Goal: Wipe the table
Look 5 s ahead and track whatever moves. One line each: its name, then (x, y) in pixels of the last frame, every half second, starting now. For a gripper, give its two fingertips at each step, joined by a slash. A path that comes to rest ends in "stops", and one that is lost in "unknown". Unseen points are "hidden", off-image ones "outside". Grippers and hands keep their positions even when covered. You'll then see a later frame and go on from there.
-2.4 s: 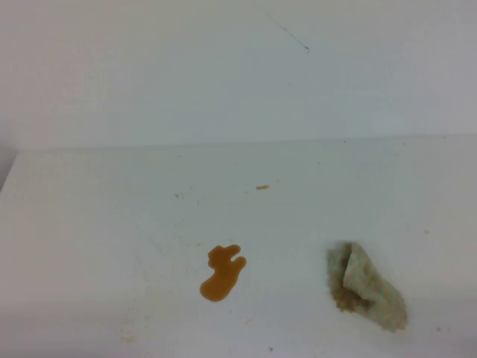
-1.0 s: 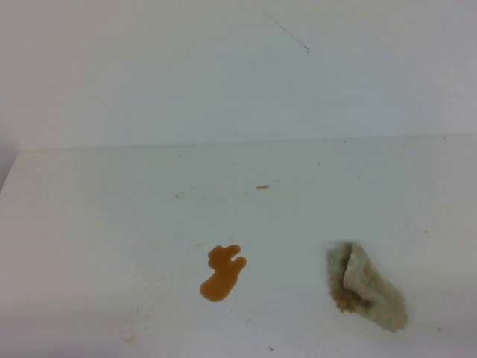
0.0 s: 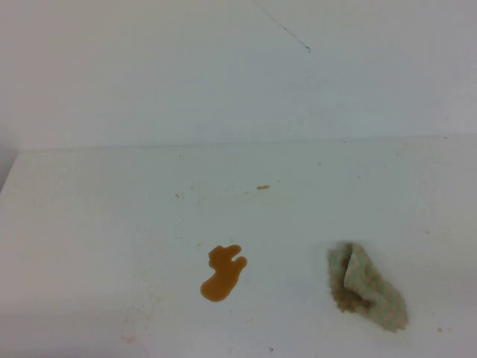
stained green cloth: (365, 287) (365, 287) (365, 287) (365, 287) (360, 281) (340, 268) (289, 266) (237, 265) (217, 265) stops
black robot gripper: outside outside outside outside (348, 245)/(353, 256) (322, 232)/(327, 241) (267, 223)/(272, 233) (211, 214)/(217, 224) (193, 229)/(198, 238) (199, 260)/(205, 267) (202, 268)/(209, 274)

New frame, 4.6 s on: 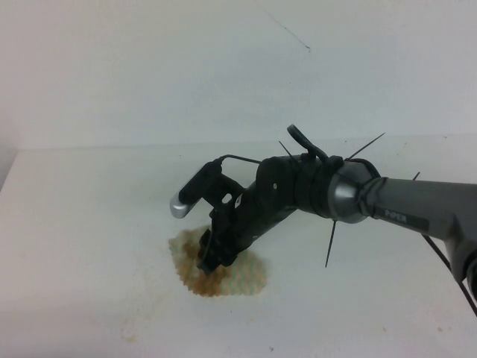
stained green cloth: (216, 265) (220, 267) (223, 270) (236, 266) (319, 201) (370, 253) (370, 249) (362, 260) stops
black robot gripper: (200, 266)/(206, 272) (203, 268)/(210, 274) (206, 270)/(214, 276) (218, 263)/(227, 270) (302, 184)/(308, 193) (351, 231)/(354, 242) (350, 235)/(353, 245) (344, 223)/(353, 241) (381, 162)/(398, 198) outside outside

